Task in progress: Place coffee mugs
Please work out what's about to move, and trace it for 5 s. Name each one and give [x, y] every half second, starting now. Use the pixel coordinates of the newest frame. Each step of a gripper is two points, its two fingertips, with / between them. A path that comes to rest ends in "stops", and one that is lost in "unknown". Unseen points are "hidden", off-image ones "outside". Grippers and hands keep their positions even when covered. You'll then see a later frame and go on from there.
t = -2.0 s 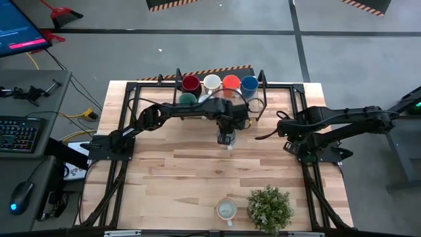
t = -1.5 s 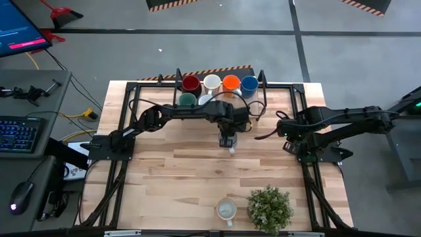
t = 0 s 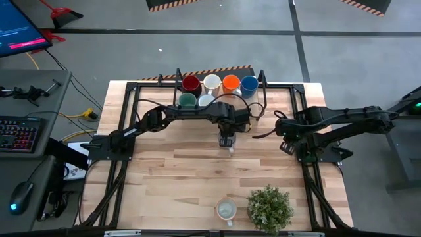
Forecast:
robot's left gripper: [229, 133]/[229, 133] [230, 130]/[230, 134] [224, 126]/[224, 133] [211, 134]/[213, 142] [208, 160]/[208, 168] [181, 158]/[180, 166] [152, 155]/[153, 163] [154, 154]/[155, 162] stops
robot's right gripper: [287, 140]/[288, 136] [286, 138]/[288, 134] [286, 138]/[288, 134] [283, 138]/[285, 134] [267, 142]/[269, 138] [259, 146]/[260, 142] [239, 160]/[237, 157] [220, 198]/[217, 194] [222, 191]/[222, 187] [229, 205]/[227, 195] [228, 204]/[226, 194]

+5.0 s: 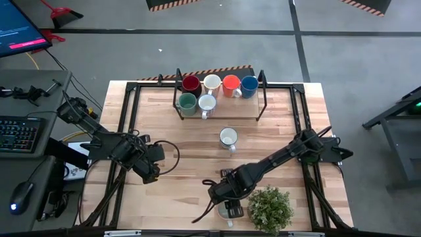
tan and white mug: [226, 209] [226, 209] [225, 205] [219, 201] [219, 165] [226, 112] [230, 100] [229, 104] [228, 108] [227, 106] [226, 104]
robot's left gripper: [156, 156]/[158, 164] [157, 155]/[158, 163] [157, 155]/[159, 163] [157, 154]/[159, 162] [158, 152]/[160, 160] [159, 152]/[161, 160] [160, 150]/[162, 157] stops
robot's right gripper: [228, 204]/[226, 194] [225, 205]/[223, 195] [224, 200]/[223, 195] [217, 195]/[217, 195] [212, 156]/[212, 156] [224, 101]/[224, 101] [239, 87]/[239, 87] [235, 99]/[235, 99] [232, 104]/[232, 104] [230, 101]/[230, 101] [230, 100]/[230, 100]

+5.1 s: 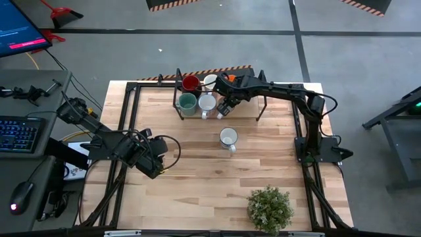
robot's right gripper: [230, 100]/[230, 100] [230, 101]/[230, 101] [231, 101]/[231, 101] [229, 101]/[231, 99] [230, 97]/[231, 95] [239, 99]/[241, 97] [236, 129]/[237, 126] [235, 136]/[236, 133] [232, 132]/[236, 125] [231, 137]/[236, 130] [230, 134]/[233, 131]

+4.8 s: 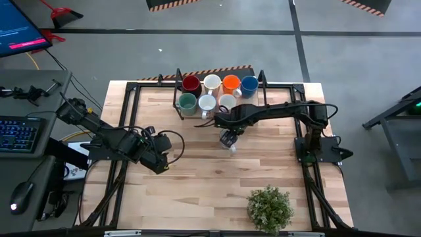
white mug with dark pattern: [228, 139] [229, 139] [236, 129] [243, 118] [249, 108] [248, 108] stops
robot's right gripper: [231, 136]/[236, 130] [232, 133]/[233, 133] [242, 128]/[242, 128] [259, 99]/[259, 99] [256, 102]/[256, 102] [252, 102]/[252, 102] [251, 101]/[251, 101] [250, 102]/[250, 102] [250, 101]/[251, 100] [250, 101]/[252, 99] [252, 98]/[255, 95]

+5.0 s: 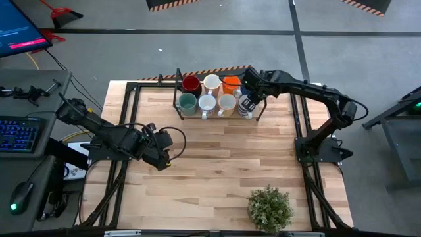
robot's left gripper: [166, 141]/[169, 149] [164, 141]/[167, 148] [159, 141]/[162, 149] [156, 128]/[161, 134] [156, 132]/[159, 139] [156, 134]/[159, 142] [156, 134]/[159, 142] [156, 134]/[159, 142] [156, 134]/[159, 142] [156, 134]/[159, 142] [149, 122]/[153, 128]
robot's right gripper: [252, 98]/[255, 95] [258, 106]/[261, 103] [260, 137]/[261, 133] [249, 145]/[250, 141] [249, 156]/[248, 152] [258, 157]/[256, 152] [262, 151]/[260, 146] [265, 148]/[264, 143] stops

